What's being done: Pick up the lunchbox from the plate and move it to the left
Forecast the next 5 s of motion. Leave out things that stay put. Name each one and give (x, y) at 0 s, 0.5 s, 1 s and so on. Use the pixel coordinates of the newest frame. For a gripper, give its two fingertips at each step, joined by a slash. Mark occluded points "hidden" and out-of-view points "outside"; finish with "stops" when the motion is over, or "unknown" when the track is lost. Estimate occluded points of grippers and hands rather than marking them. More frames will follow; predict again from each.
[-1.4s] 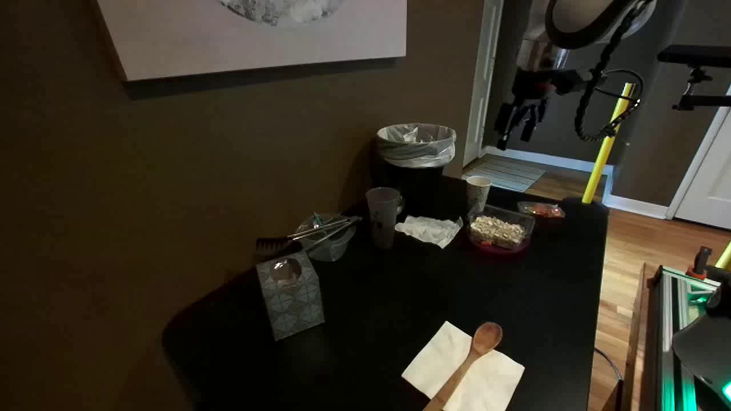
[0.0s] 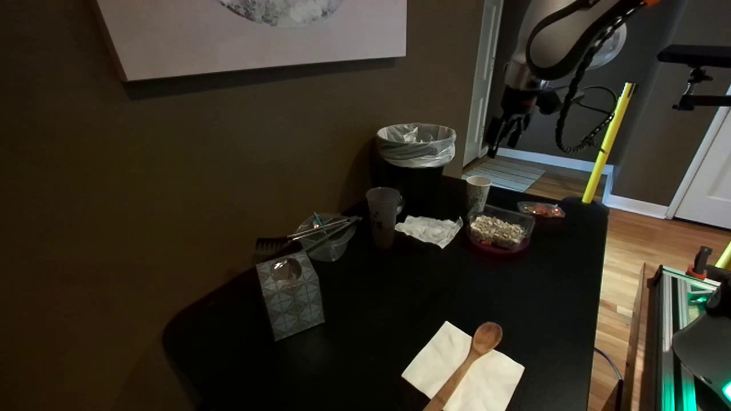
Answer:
gripper: (510, 147)/(491, 157) (503, 182)/(491, 195) (497, 187)/(485, 201) (504, 210)/(493, 224) (499, 226)/(492, 239) (495, 235)/(492, 240) (492, 235)/(491, 236) (489, 228)/(488, 229) (495, 226)/(495, 227) (498, 234)/(498, 236) (497, 236)/(498, 237)

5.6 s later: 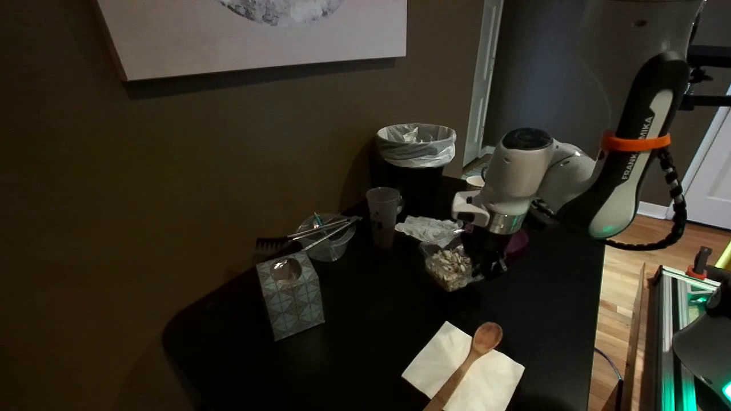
clear plastic lunchbox with seeds: (455, 263) (437, 285) (410, 311) (376, 343) (347, 357) (329, 350) (319, 339) (314, 331) (316, 326) (311, 344) (296, 389)
gripper: (473, 275)/(474, 277) (460, 301)/(462, 303) (448, 315)/(450, 317) (408, 351)/(411, 352) (371, 359)/(374, 361) (365, 354)/(368, 355) (354, 348)/(356, 350) (339, 336)/(340, 338) (333, 322)/(334, 324) (346, 339)/(348, 341) (338, 398)/(340, 400)

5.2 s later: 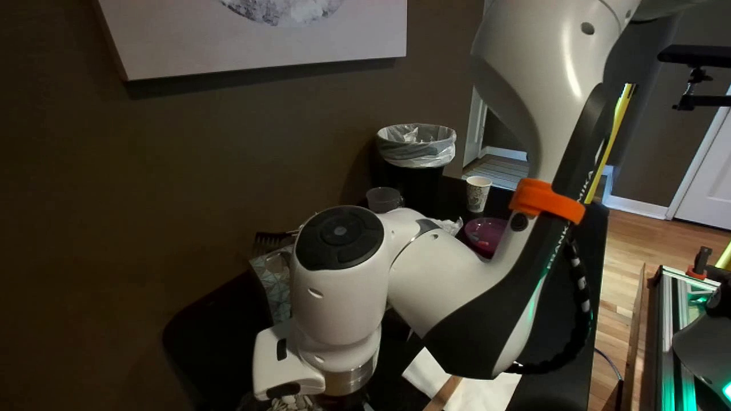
clear plastic lunchbox with seeds: (290, 406) (280, 409) hidden (236, 395) hidden hidden hidden hidden (255, 367) (251, 360) (248, 354)
gripper: outside outside outside (256, 396)/(257, 400) (258, 397)/(258, 400) (268, 392)/(268, 395) (248, 395)/(248, 399) (251, 389)/(250, 392) (244, 393)/(243, 396) (245, 384)/(244, 387) (246, 365)/(239, 387)

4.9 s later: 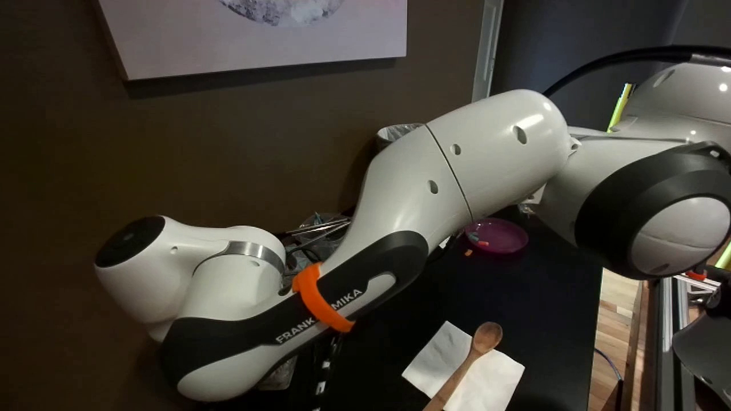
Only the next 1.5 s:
gripper: (247, 368)/(241, 385) (236, 349)/(218, 398) (207, 318)/(179, 374) (195, 275)/(163, 325)

